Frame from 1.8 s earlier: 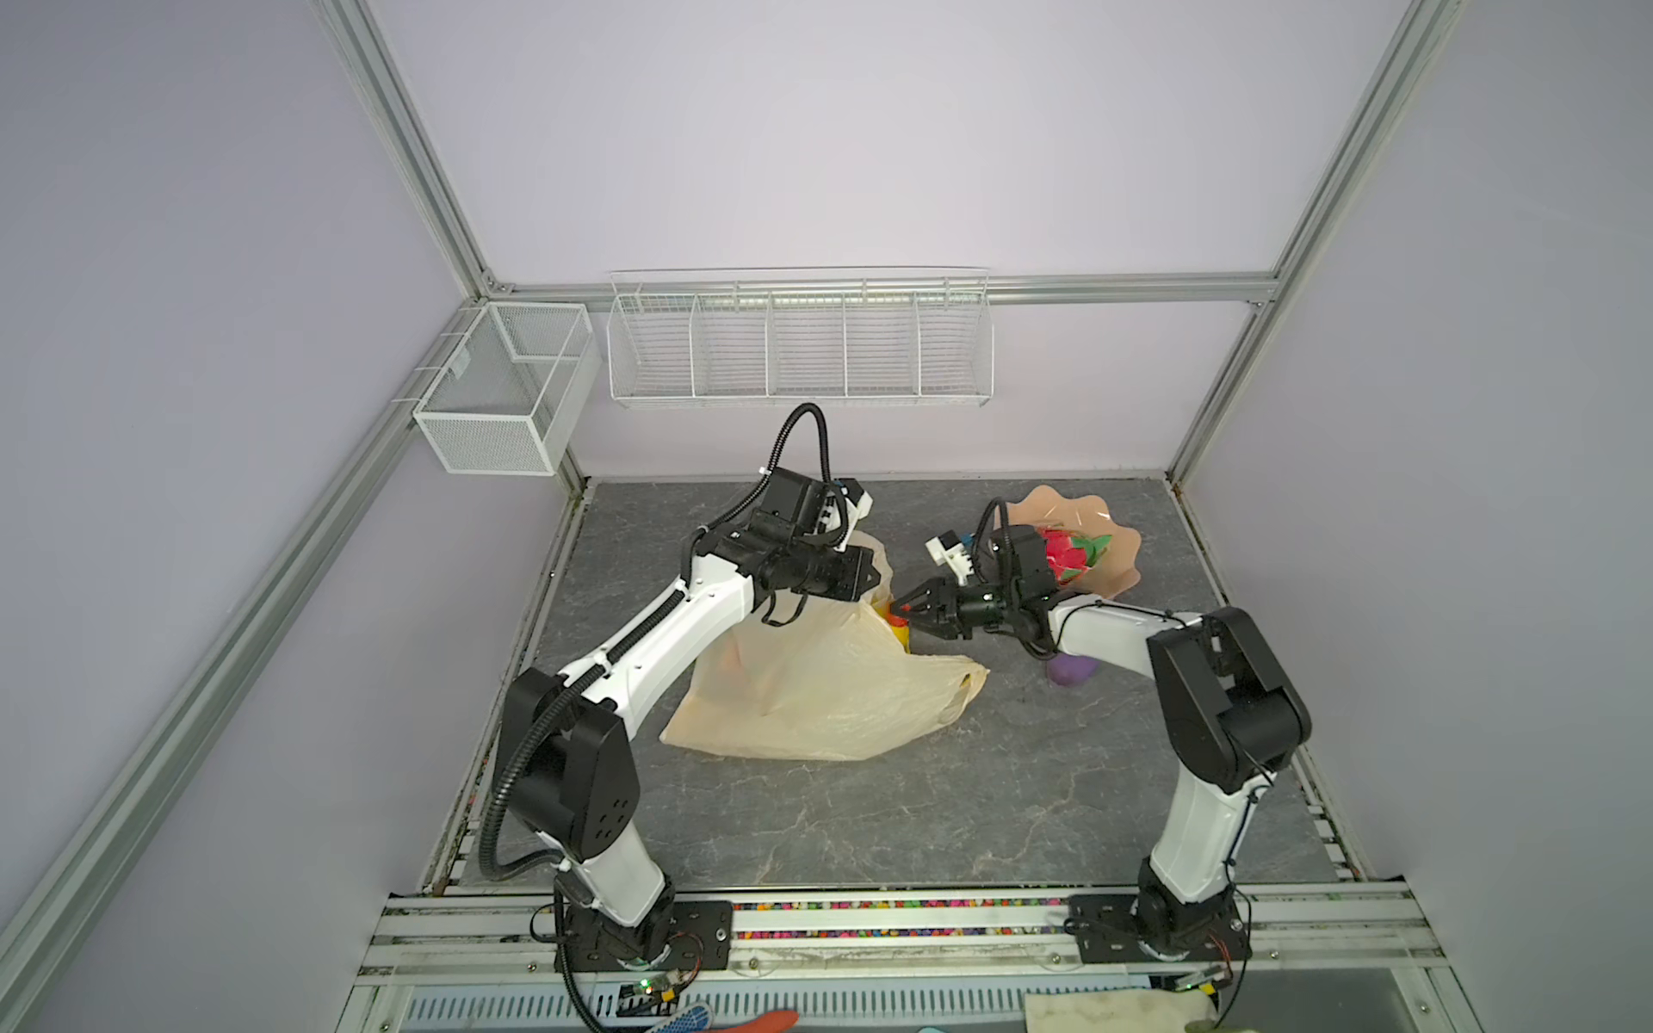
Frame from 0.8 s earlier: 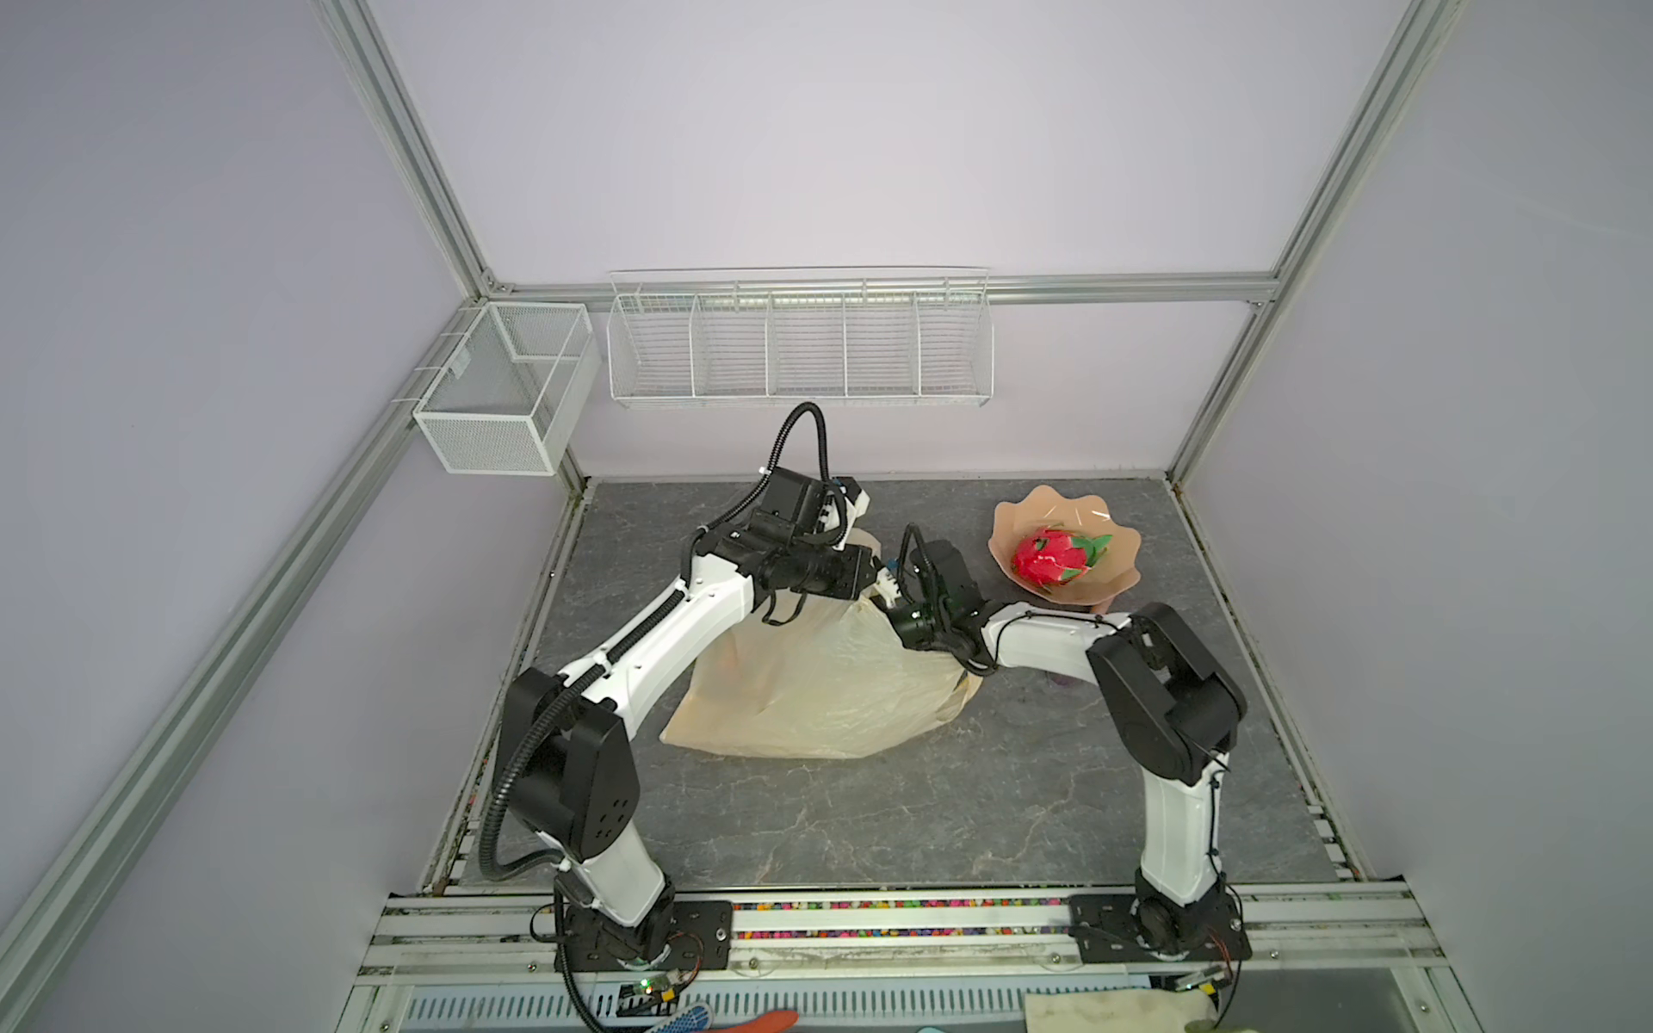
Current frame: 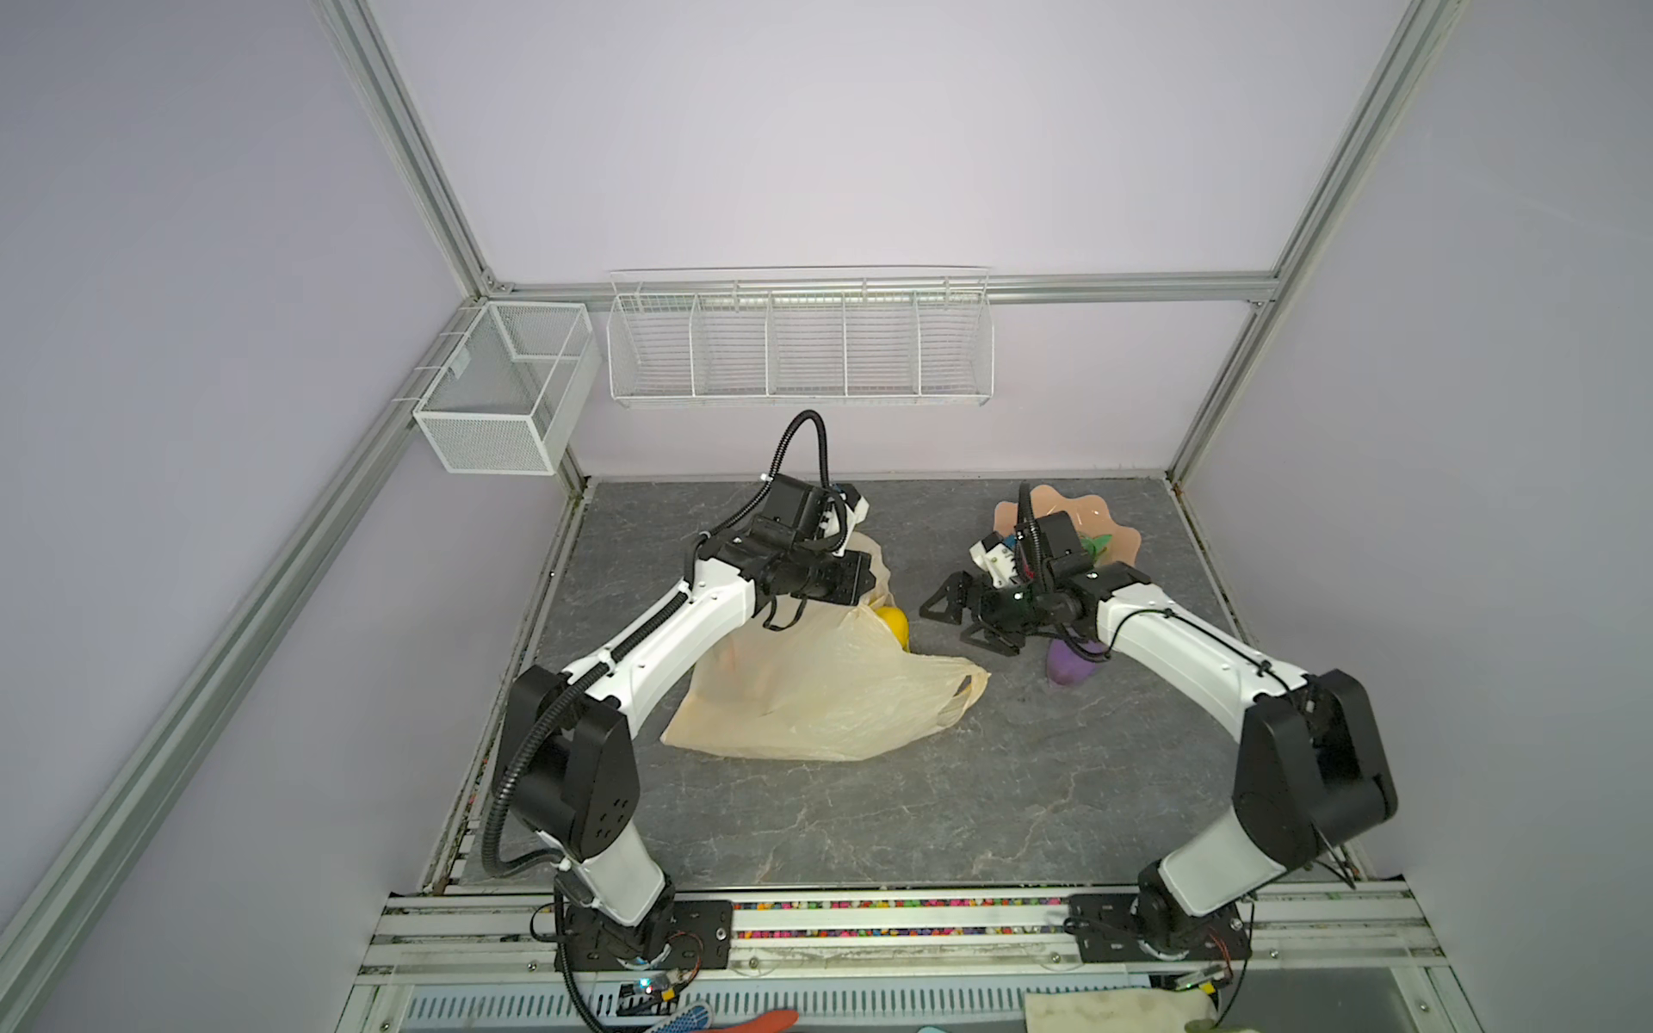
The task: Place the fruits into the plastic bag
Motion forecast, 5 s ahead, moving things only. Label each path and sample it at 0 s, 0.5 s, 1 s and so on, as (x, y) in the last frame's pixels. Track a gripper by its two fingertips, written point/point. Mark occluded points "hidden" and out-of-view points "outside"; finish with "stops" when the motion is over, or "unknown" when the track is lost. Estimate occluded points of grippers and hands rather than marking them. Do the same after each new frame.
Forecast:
robot's right gripper: (921, 613)/(960, 637) (1033, 552)/(1068, 591) (1048, 536)/(1075, 581) (1045, 536)/(1065, 584) (1041, 533)/(1058, 581) (1036, 530)/(1053, 577) (1036, 528)/(1057, 579) (1045, 539)/(1063, 571) (1044, 543)/(1068, 578) (1056, 516)/(1088, 562) (1064, 526)/(1092, 570)

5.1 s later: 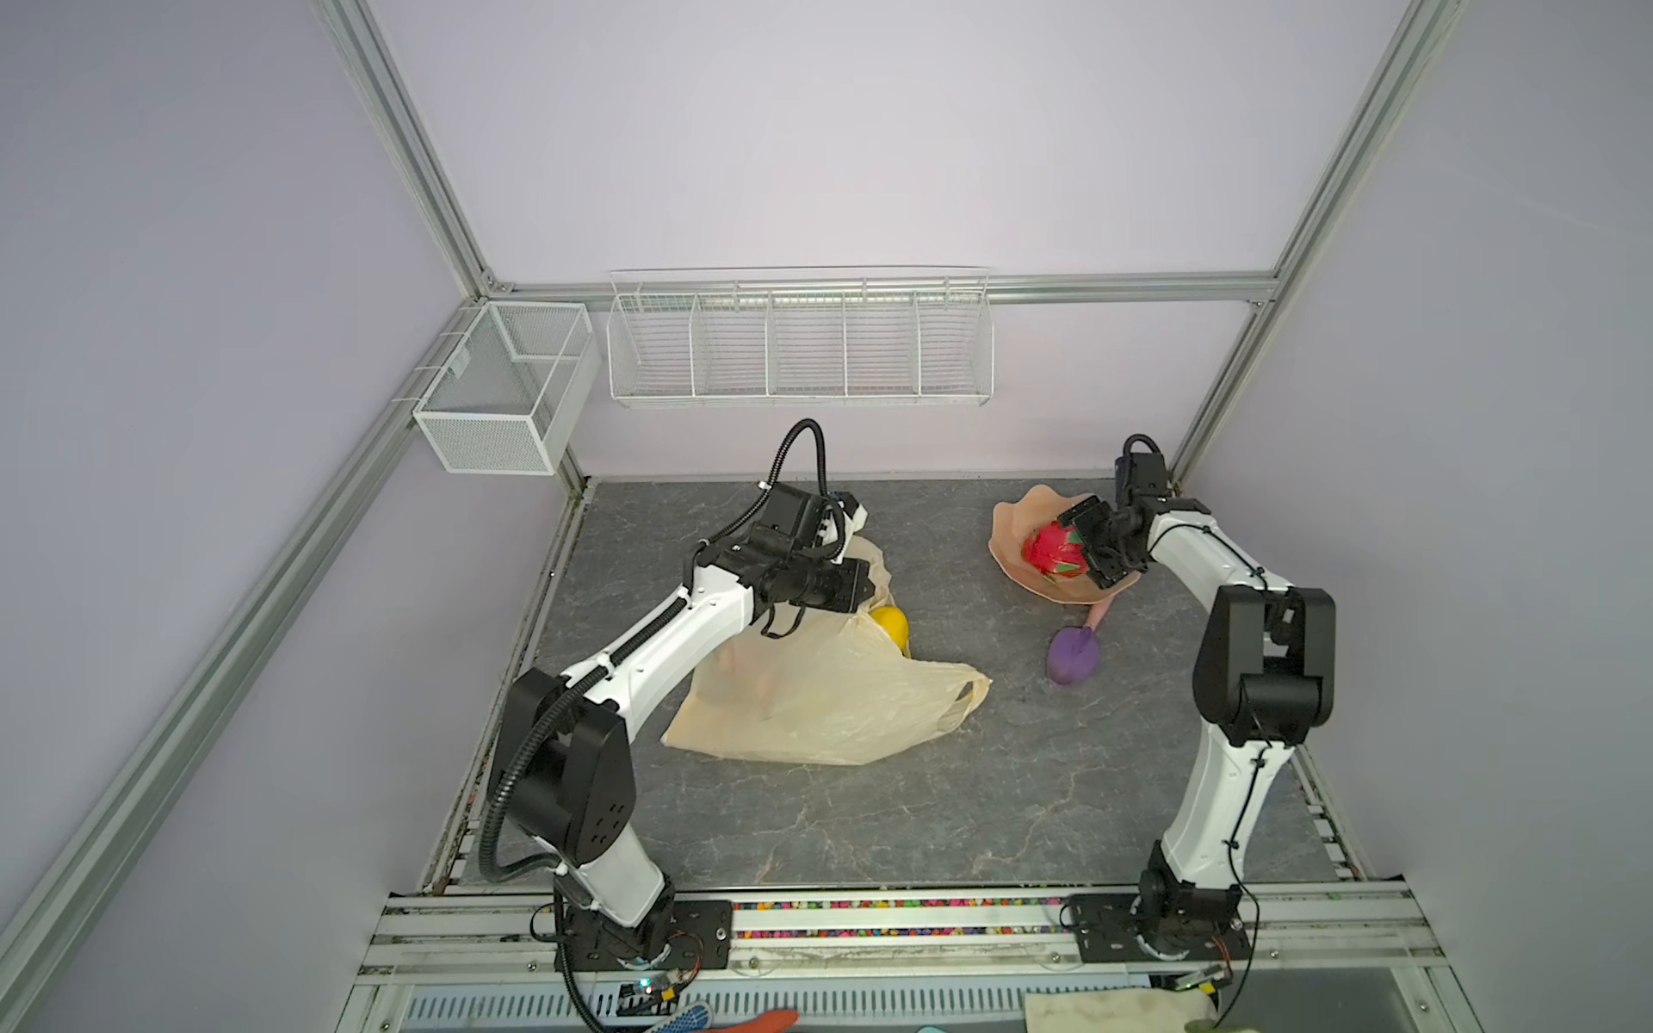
robot's right gripper: (1062, 527)/(1089, 570) (1059, 519)/(1082, 563) (1057, 516)/(1079, 559) (1053, 513)/(1076, 558) (1057, 518)/(1080, 558) (1082, 502)/(1096, 522) (1070, 511)/(1094, 554) (1058, 509)/(1081, 553) (1068, 494)/(1102, 534) (1045, 516)/(1082, 550) (1046, 518)/(1085, 550)

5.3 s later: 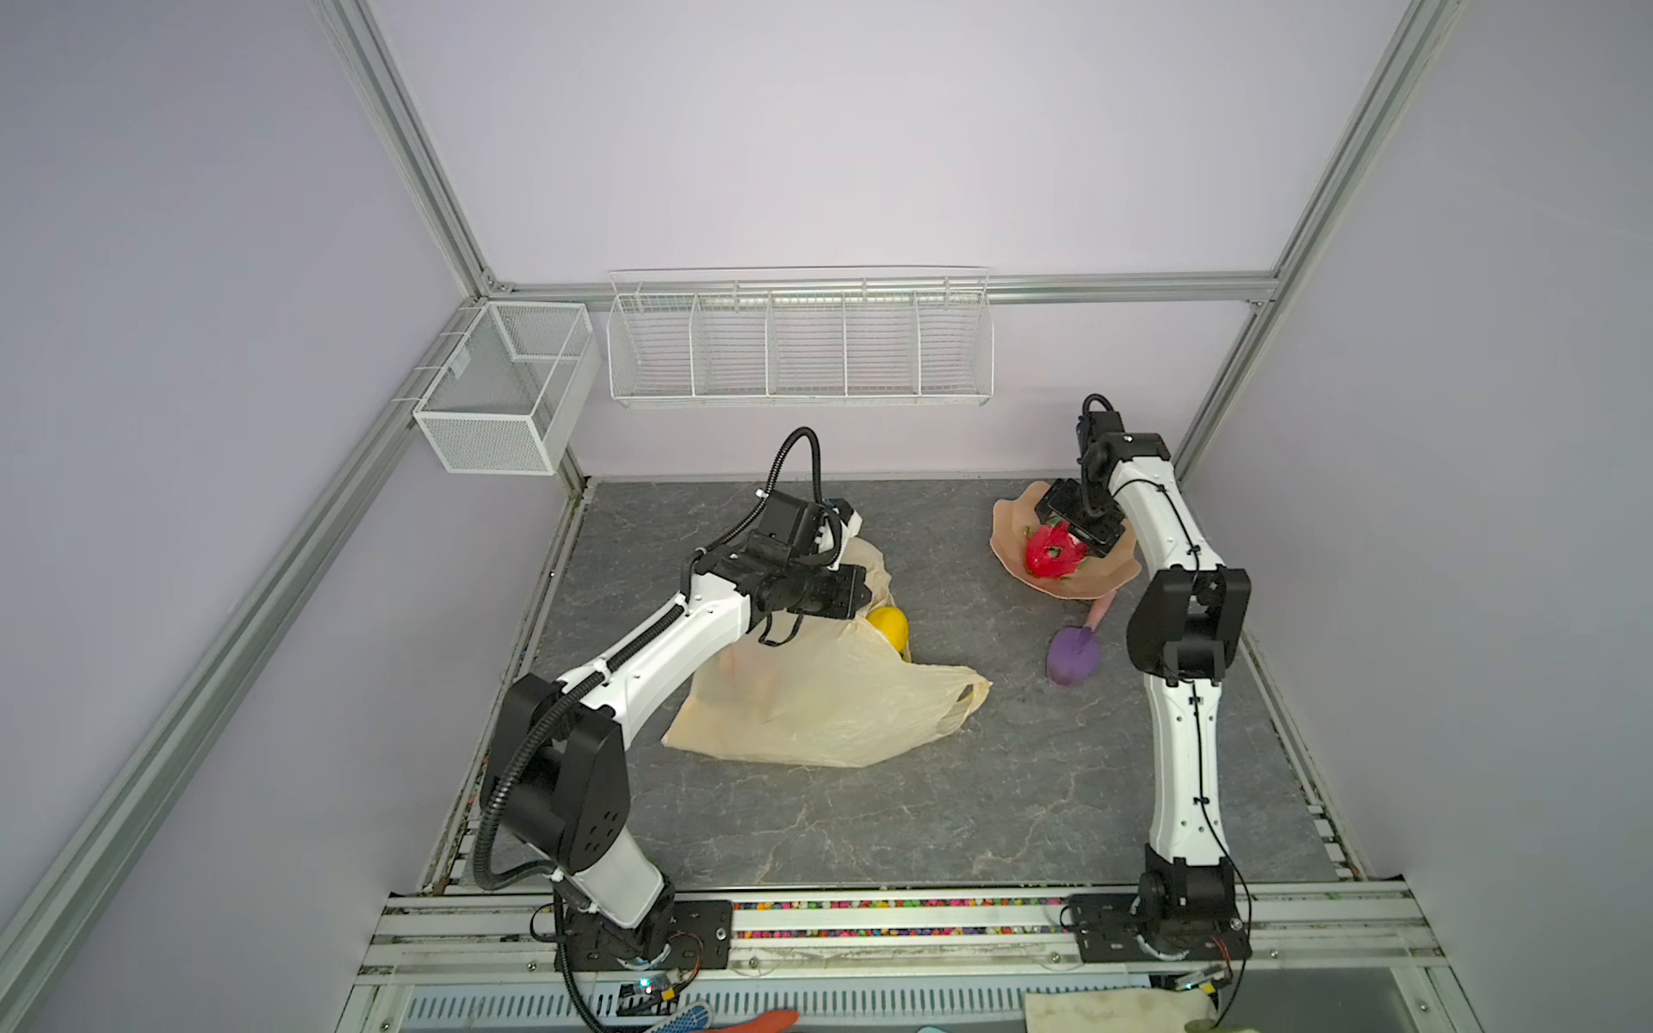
red dragon fruit: (1054, 550) (1055, 552) (1060, 561) (1042, 571) (1010, 581) (907, 622) (873, 638) (848, 664) (824, 690) (824, 682) hidden
robot's left gripper: (868, 597)/(869, 598) (868, 596)/(870, 596) (868, 596)/(870, 596) (868, 596)/(870, 596) (871, 593)/(873, 594) (871, 590)/(873, 590) (876, 585)/(878, 585) (885, 569)/(898, 568) (718, 575)/(777, 548) (758, 690)/(815, 675) (779, 679)/(838, 668)
robot's right gripper: (1047, 524)/(1088, 553) (1046, 528)/(1089, 555) (1047, 544)/(1094, 569) (1054, 511)/(1100, 541) (992, 549)/(1031, 580) (885, 601)/(923, 621) (848, 609)/(877, 636) (800, 630)/(826, 666) (808, 656)/(841, 684) (802, 644)/(834, 675) (795, 646)/(824, 681)

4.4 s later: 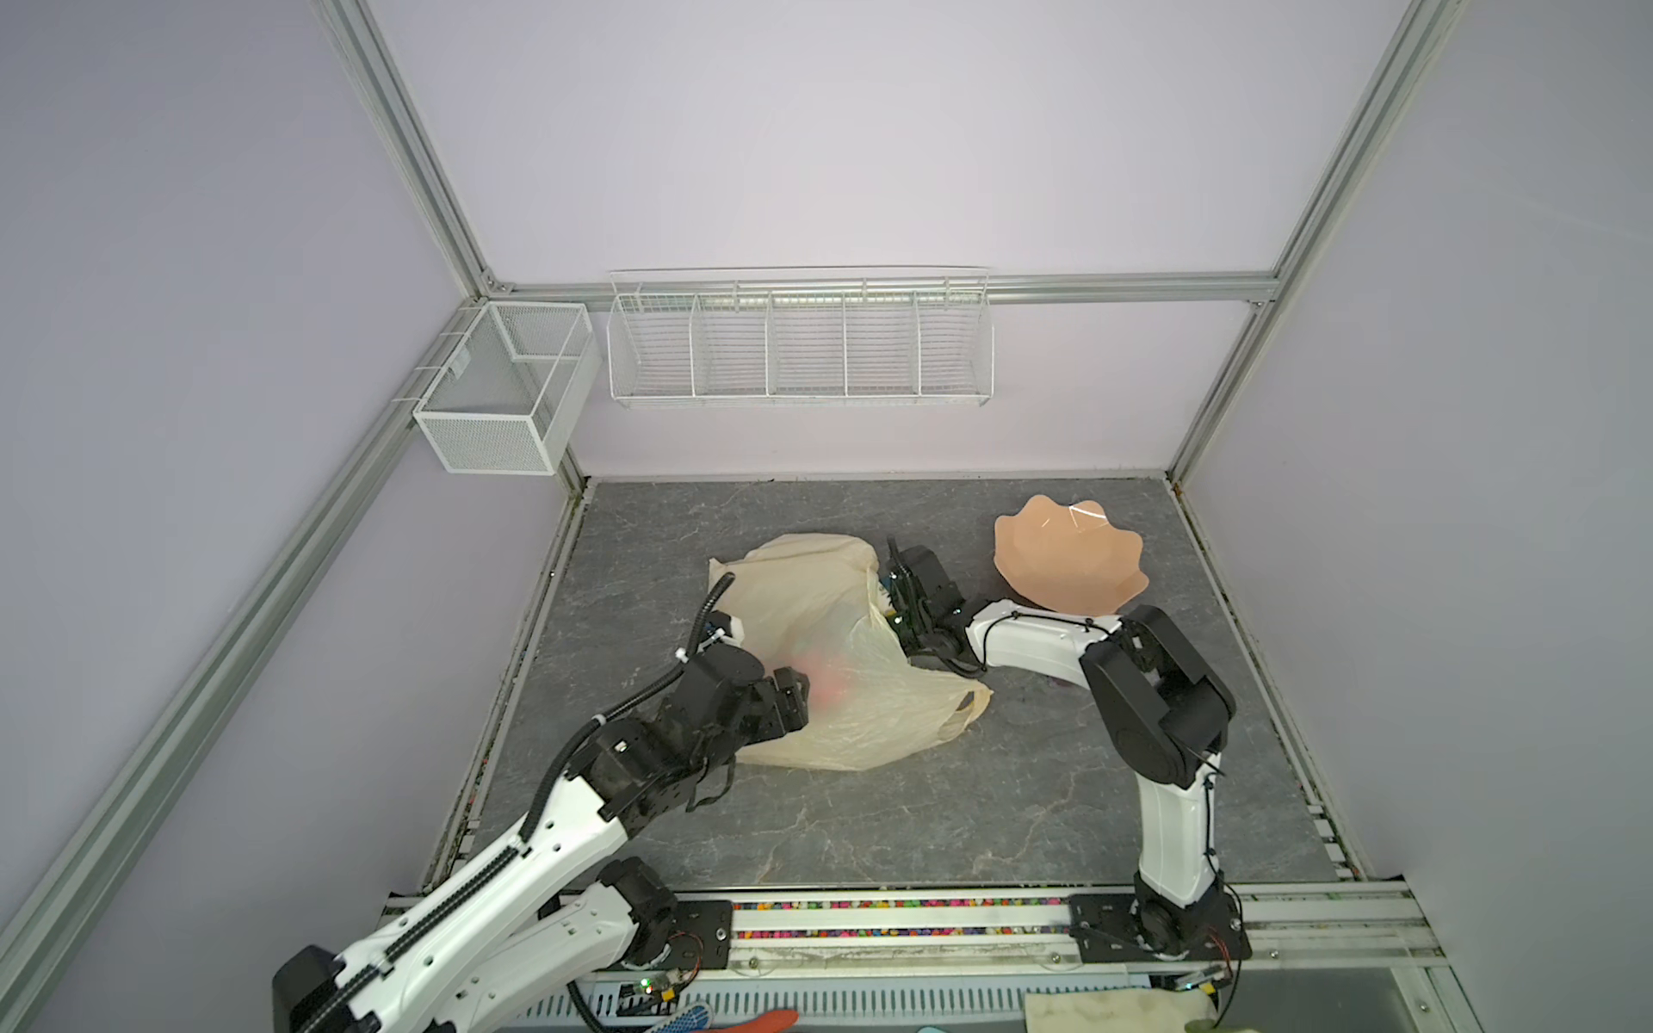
yellow lemon: hidden hidden hidden hidden (992, 677) (1049, 697) (1028, 674) (1020, 677) (1012, 677) (1008, 674) (1009, 664)
robot's left gripper: (746, 696)/(803, 680) (775, 685)/(833, 672) (784, 678)/(842, 668) (792, 695)/(845, 685) (731, 735)/(773, 724) (740, 698)/(796, 683) (733, 656)/(795, 642) (790, 636)/(856, 650) (797, 636)/(863, 654) (776, 641)/(843, 659) (770, 641)/(838, 658)
robot's right gripper: (803, 645)/(835, 675) (794, 649)/(825, 682) (798, 641)/(825, 680) (813, 652)/(843, 690) (827, 623)/(851, 666) (829, 626)/(856, 667) (906, 622)/(946, 650) (1000, 668)/(1052, 693) (989, 663)/(1036, 692) (990, 652)/(1030, 678) (995, 646)/(1024, 663)

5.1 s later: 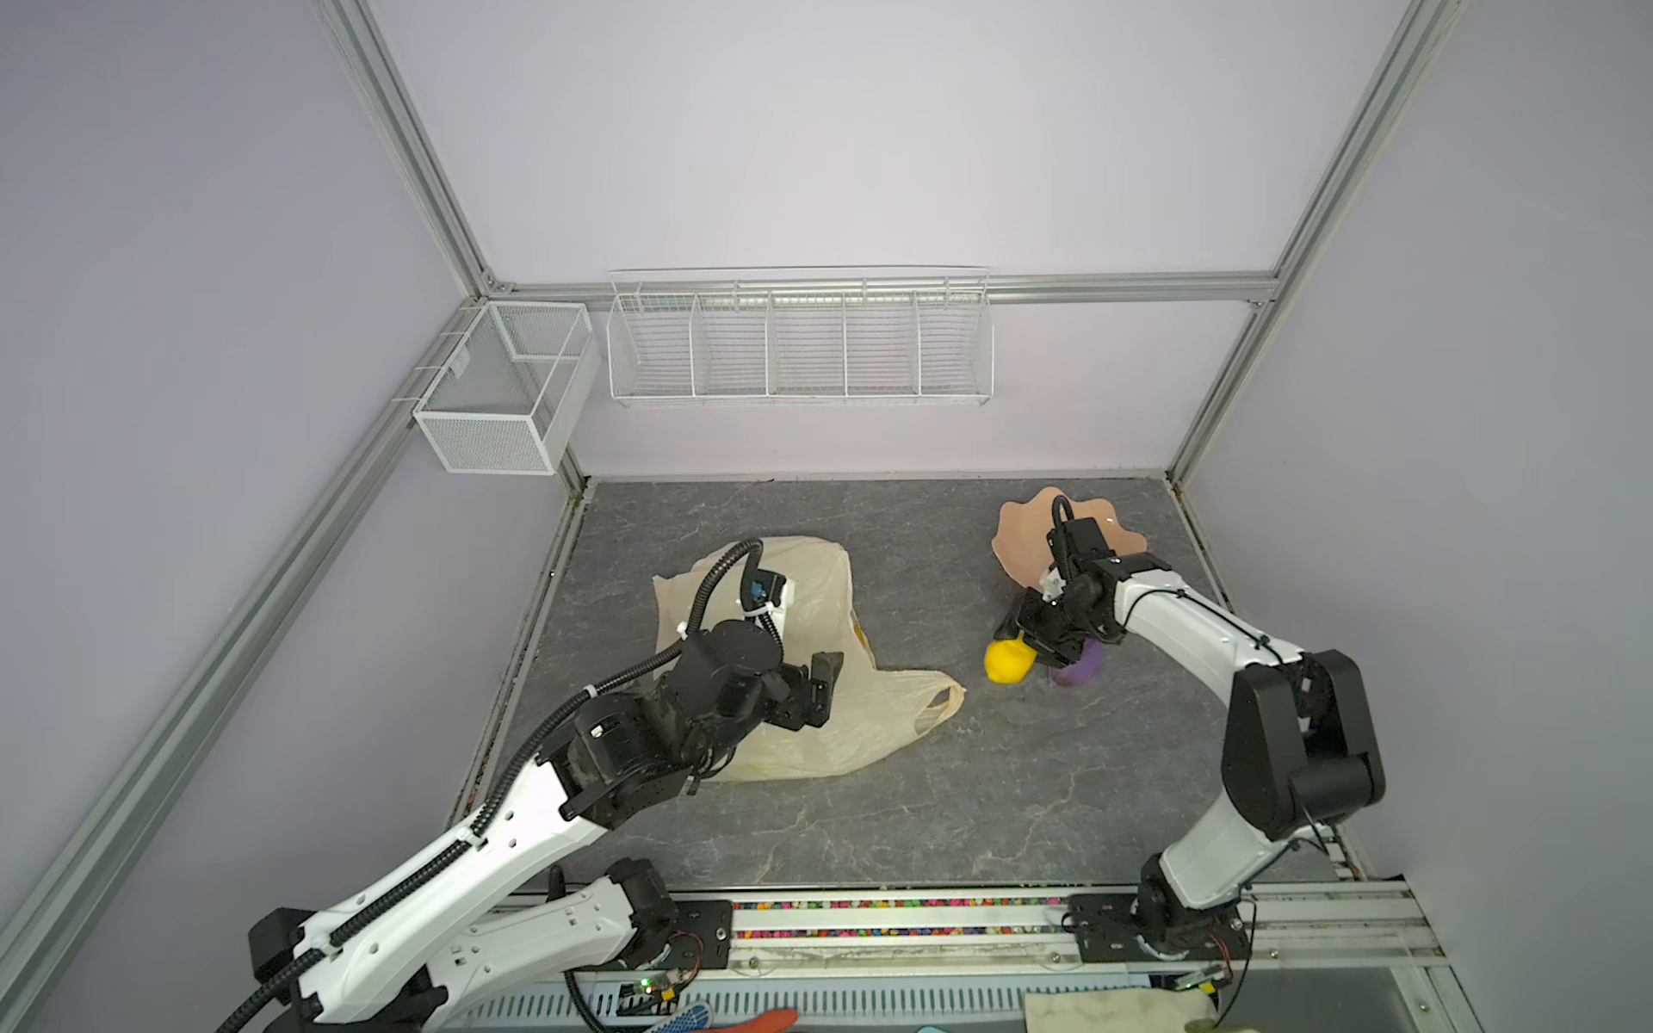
yellow lemon: (1010, 661) (922, 663) (835, 666) (783, 695) (794, 696) stops
robot's left gripper: (770, 641)/(838, 658) (765, 641)/(833, 657) (729, 650)/(800, 655) (667, 682)/(739, 666) (676, 682)/(748, 665) (712, 672)/(783, 664) (747, 637)/(821, 642) (826, 528)/(895, 547) (906, 594)/(964, 585) (830, 639)/(881, 616) (801, 639)/(851, 613)
robot's right gripper: (997, 637)/(1025, 655) (920, 594)/(946, 608) (824, 618)/(846, 631) (753, 655)/(790, 680) (802, 654)/(837, 675) (840, 647)/(878, 668) (910, 614)/(952, 630) (957, 667)/(997, 667) (962, 694)/(999, 693) (932, 710)/(968, 701) (905, 707)/(945, 700)

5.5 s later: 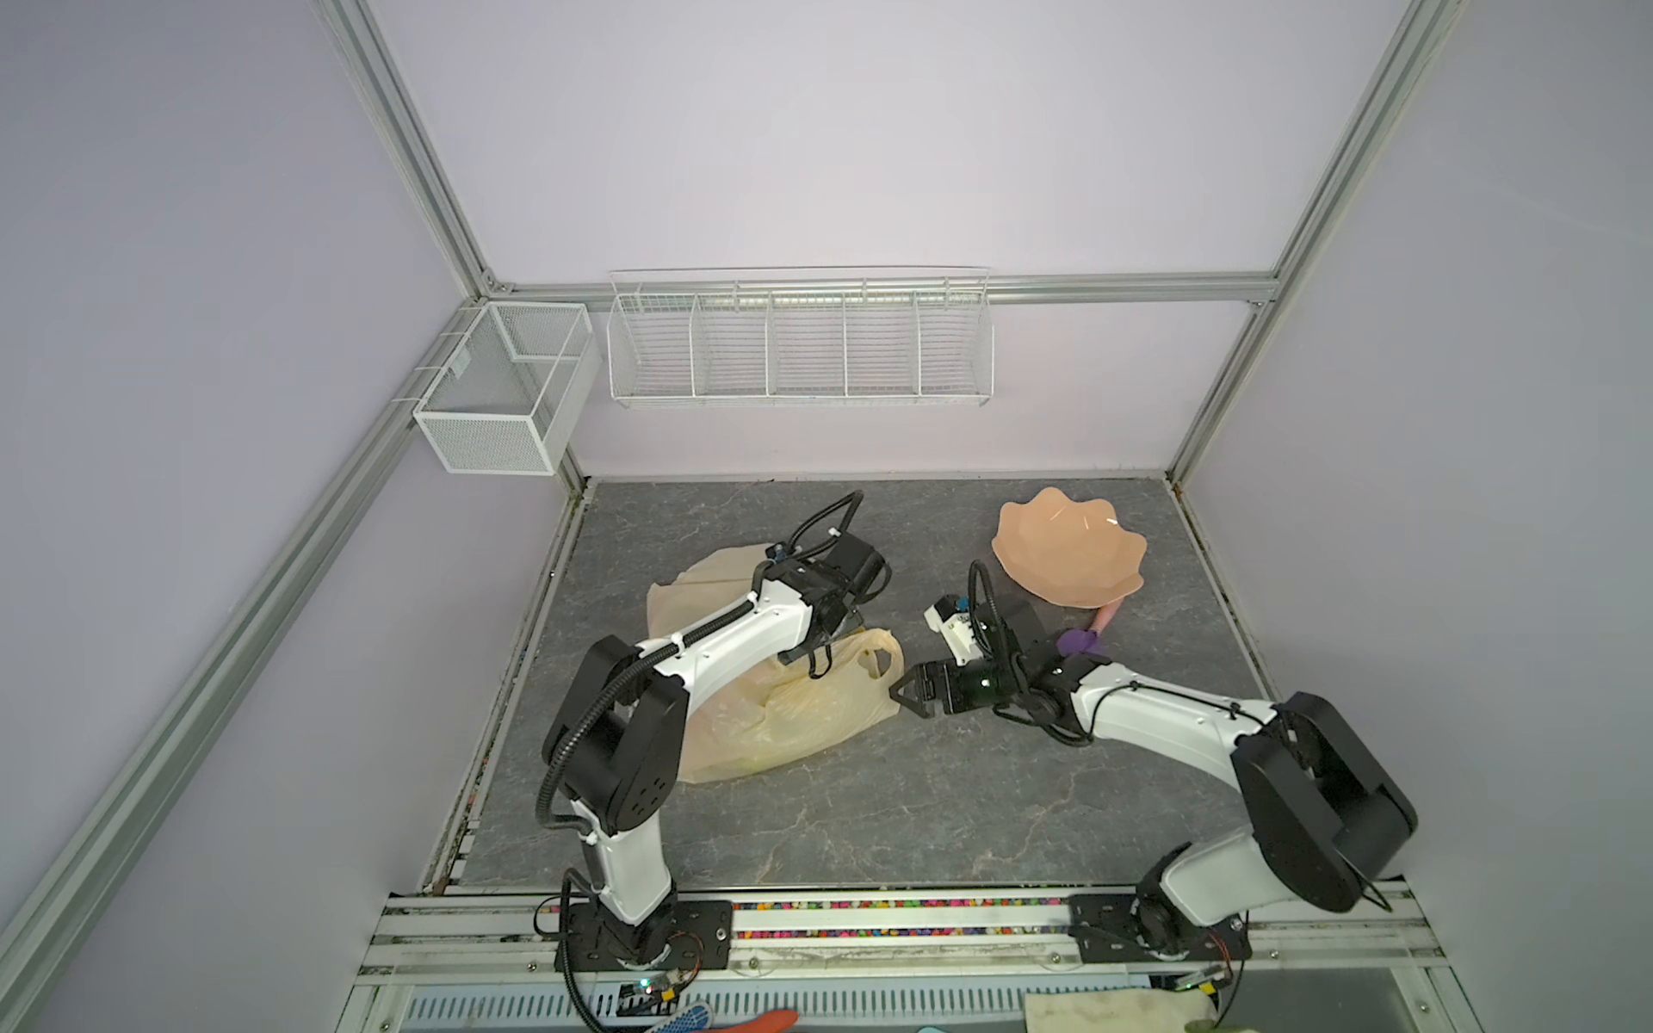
beige plastic bag: (762, 669) (765, 671) (765, 669) (765, 669) (765, 669) (784, 658) (882, 586) (909, 571) (916, 573) stops
robot's left gripper: (786, 639)/(833, 614) (808, 617)/(839, 601) (814, 616)/(825, 610) (821, 617)/(823, 616) (823, 603)/(825, 602) (827, 521)/(829, 520) (790, 439)/(791, 437) (784, 487)/(785, 485) (752, 479)/(779, 442) (662, 505)/(714, 465) (617, 662)/(690, 636)
robot's right gripper: (890, 693)/(931, 686) (881, 681)/(925, 676) (880, 660)/(924, 657) (880, 663)/(913, 661) (896, 653)/(898, 653) (925, 587)/(927, 587) (996, 479)/(999, 478) (998, 525)/(1001, 524) (992, 526)/(1045, 522) (1059, 544)/(1121, 541) (1096, 688)/(1162, 694)

